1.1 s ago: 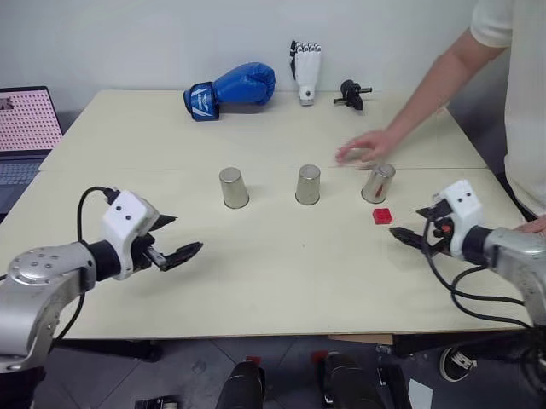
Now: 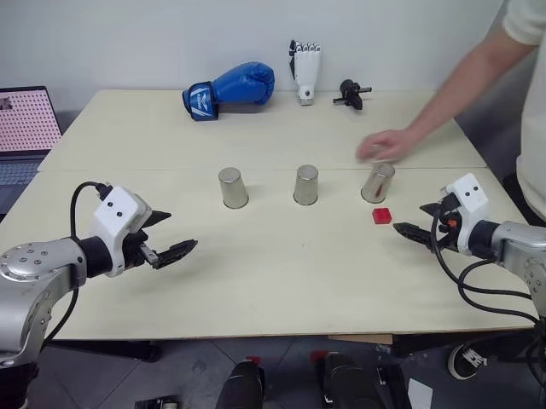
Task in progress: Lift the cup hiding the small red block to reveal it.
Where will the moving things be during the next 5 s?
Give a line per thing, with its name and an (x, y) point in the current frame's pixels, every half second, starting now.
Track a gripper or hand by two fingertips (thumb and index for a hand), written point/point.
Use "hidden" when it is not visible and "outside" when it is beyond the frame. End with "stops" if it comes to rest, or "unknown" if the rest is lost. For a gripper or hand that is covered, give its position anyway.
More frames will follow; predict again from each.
small red block: (382, 216) (382, 216) (382, 216) (382, 216) hidden hidden hidden hidden hidden hidden (298, 191)
steel cup: (378, 183) (378, 183) (378, 183) (379, 187) (385, 199) (357, 178) (305, 175) (299, 184) (299, 184) (300, 178) (309, 161)
steel cup: (306, 185) (306, 185) (306, 185) (306, 185) (306, 184) (328, 181) (375, 179) (374, 177) (374, 177) (374, 177) hidden
left gripper: (171, 215)/(198, 241) (171, 215)/(197, 241) (170, 215)/(196, 242) (170, 213)/(196, 240) (171, 212)/(196, 239) (170, 213)/(196, 240) (180, 216)/(205, 244) (199, 219)/(224, 247) (216, 216)/(243, 240) (219, 207)/(247, 231) (216, 213)/(243, 237)
right gripper: (419, 208)/(392, 224) (419, 208)/(392, 224) (418, 209)/(392, 225) (418, 208)/(392, 225) (418, 206)/(392, 223) (415, 203)/(389, 221) (385, 201)/(361, 220) (338, 197)/(317, 216) (307, 182)/(292, 198) (302, 162)/(282, 176) (315, 142)/(294, 152)
hand on the left: (375, 158)/(358, 158) (418, 160)/(401, 157) (427, 164)/(400, 159) (394, 190)/(365, 185) (402, 197)/(371, 200) (370, 184)/(344, 182) (363, 168)/(338, 163) (435, 147)/(413, 141) outside outside outside
hand on the right: outside outside outside outside (470, 93)/(457, 107) (338, 173)/(317, 188) (442, 196)/(421, 210) (536, 237)/(518, 248) (527, 158)/(516, 167) (539, 161)/(534, 171) (542, 164)/(539, 174)

